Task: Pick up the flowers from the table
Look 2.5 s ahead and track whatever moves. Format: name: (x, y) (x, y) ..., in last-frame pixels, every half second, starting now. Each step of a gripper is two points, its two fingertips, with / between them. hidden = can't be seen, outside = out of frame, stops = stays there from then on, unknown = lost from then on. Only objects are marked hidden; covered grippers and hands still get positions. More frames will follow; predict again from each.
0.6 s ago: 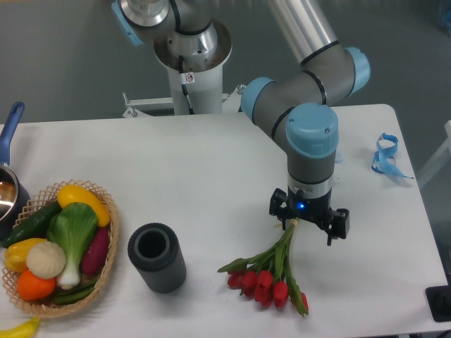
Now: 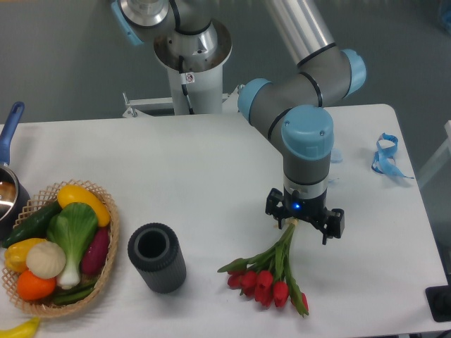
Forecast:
gripper: (324, 240)/(284, 226) (314, 238)/(276, 225) (302, 245)/(267, 230) (302, 249)/(267, 234) (297, 249)/(281, 242) (289, 246)/(288, 246)

